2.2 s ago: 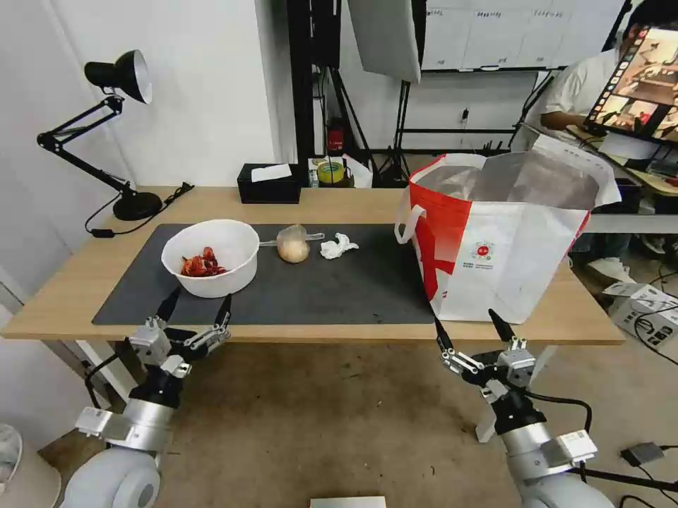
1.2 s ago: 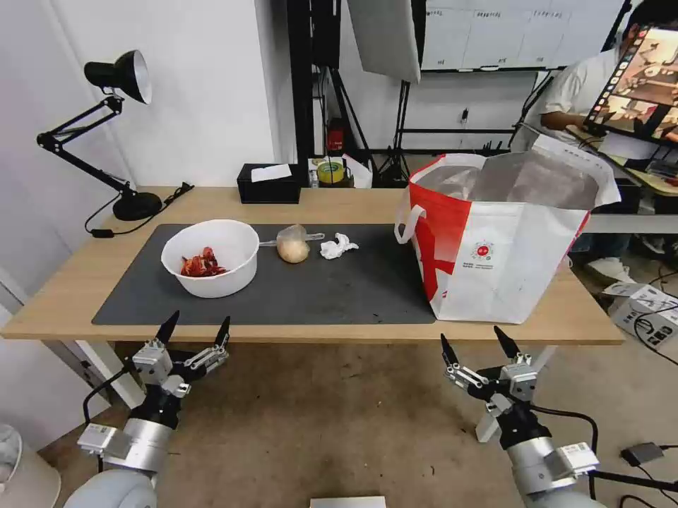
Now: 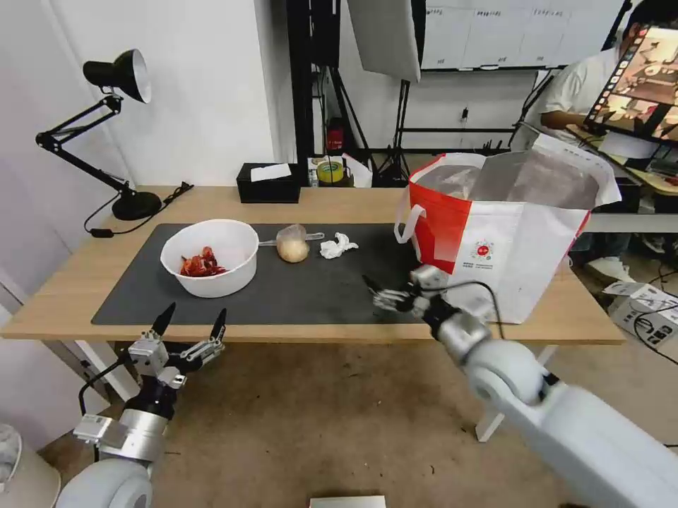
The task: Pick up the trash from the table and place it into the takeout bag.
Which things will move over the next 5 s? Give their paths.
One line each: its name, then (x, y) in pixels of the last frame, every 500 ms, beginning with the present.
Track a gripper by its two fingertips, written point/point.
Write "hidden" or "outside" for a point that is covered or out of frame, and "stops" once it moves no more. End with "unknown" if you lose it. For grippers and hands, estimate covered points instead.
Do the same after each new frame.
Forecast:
crumpled white tissue: (338, 247) (338, 247) (338, 247) (338, 247) (338, 247) (338, 247) (340, 245) (345, 242) (353, 240) (373, 227) (411, 201)
robot's right gripper: (395, 258)/(357, 276) (361, 234)/(326, 248) (361, 234)/(327, 245) (355, 239)/(322, 248) (351, 237)/(318, 247) (352, 241)/(321, 251) (344, 247)/(328, 252) (337, 252)/(337, 253) (339, 247)/(338, 247) (357, 242)/(357, 242) (409, 187)/(409, 187)

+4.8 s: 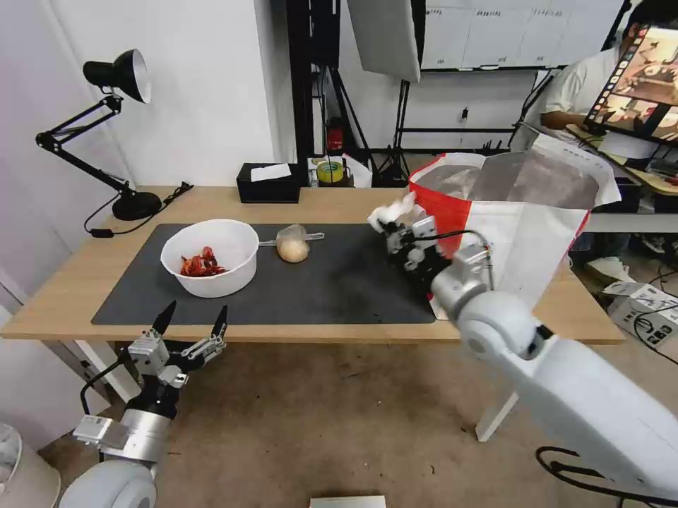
crumpled white tissue: (393, 212) (446, 179) (500, 147) (499, 154) hidden hidden hidden hidden hidden hidden hidden
robot's left gripper: (177, 304)/(226, 307) (181, 304)/(231, 308) (182, 304)/(232, 308) (184, 301)/(234, 306) (184, 301)/(233, 306) (183, 299)/(232, 304) (181, 299)/(231, 305) (174, 302)/(225, 308) (169, 314)/(220, 318) (165, 323)/(215, 327) (160, 322)/(211, 326)
robot's right gripper: (385, 216)/(384, 216) (443, 154)/(443, 154) (486, 147)/(486, 147) (489, 162)/(479, 162) (496, 162)/(458, 162) (506, 158)/(454, 159) (477, 171)/(426, 186) (494, 237)/(441, 253) (488, 309)/(438, 320) (470, 330)/(422, 341) (457, 312)/(412, 324)

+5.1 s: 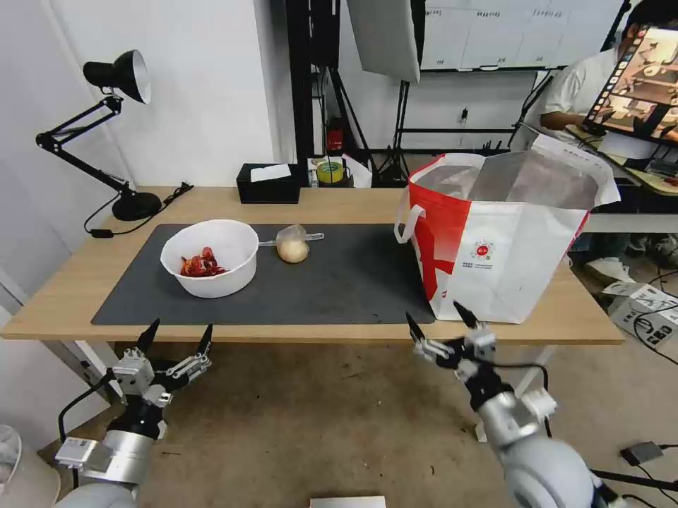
round food in clear plastic bag: (292, 246) (292, 246) (292, 246) (292, 246) (292, 246) (292, 246) (291, 246) (291, 247) (291, 245) (299, 237) (315, 225)
robot's right gripper: (452, 301)/(407, 314) (420, 242)/(378, 259) (374, 221)/(337, 235) (330, 203)/(296, 215) (310, 218)/(278, 228) (304, 230)/(274, 242) (301, 238)/(271, 252) (305, 243)/(276, 258) (301, 248)/(281, 259) (303, 252)/(298, 255) (314, 239)/(311, 240)

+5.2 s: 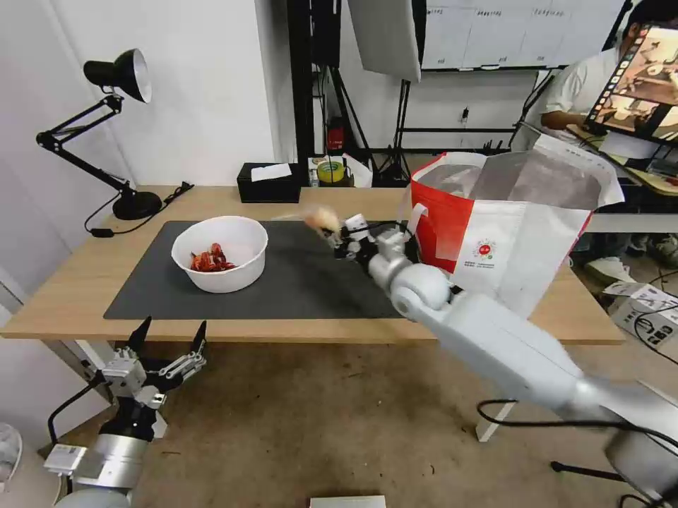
round food in clear plastic bag: (321, 220) (390, 171) (495, 129) (511, 141) hidden hidden hidden hidden hidden hidden hidden
robot's left gripper: (152, 319)/(205, 323) (153, 320)/(206, 323) (163, 318)/(216, 323) (166, 317)/(219, 322) (163, 316)/(217, 321) (163, 315)/(217, 320) stops
robot's right gripper: (324, 225)/(321, 227) (396, 178)/(392, 180) (495, 139)/(490, 140) (512, 157)/(508, 157) (525, 161)/(491, 162) (534, 164)/(479, 166) (523, 166)/(468, 172) (479, 218)/(431, 232) (488, 295)/(440, 308) (487, 337)/(439, 348) (484, 344)/(437, 354)

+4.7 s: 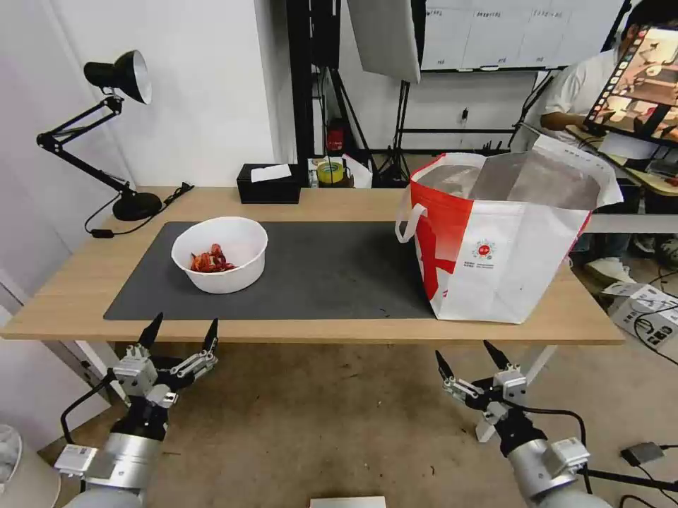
white bowl with crayfish shells: (220, 254) (220, 254) (220, 254) (220, 254) (220, 254) (220, 254) (220, 254) (220, 254) (225, 256) (234, 246) (265, 220)
robot's left gripper: (163, 316)/(216, 320) (153, 284)/(206, 288) (156, 233)/(204, 229) (157, 248)/(200, 240) (159, 259)/(199, 248) (161, 264)/(200, 252) (162, 266)/(201, 253) (169, 264)/(194, 256) (189, 261)/(191, 260) (192, 256)/(192, 256) (225, 211)/(225, 211)

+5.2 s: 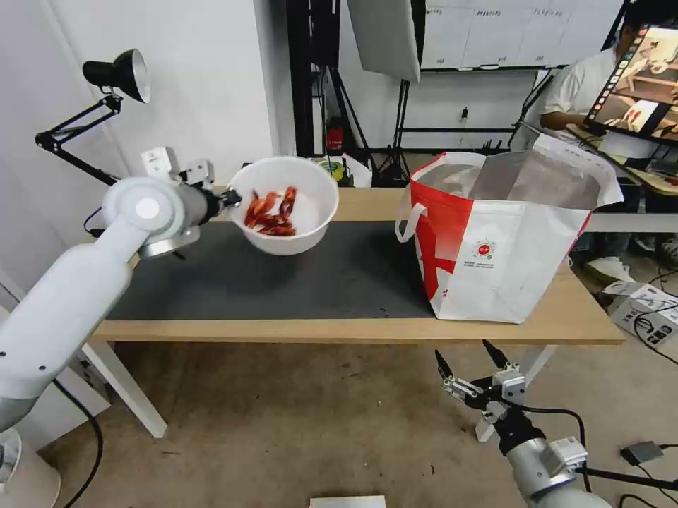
white bowl with crayfish shells: (283, 205) (341, 177) (399, 148) (450, 125) (469, 128) (472, 139) (471, 161) hidden hidden hidden hidden
robot's left gripper: (241, 197)/(241, 197) (300, 151)/(300, 151) (362, 109)/(362, 109) (396, 122)/(397, 122) (413, 124)/(413, 124) (415, 119)/(415, 119) (421, 140)/(421, 140) (425, 165)/(438, 164) (411, 168)/(450, 167) (383, 158)/(432, 153) (356, 167)/(401, 164)

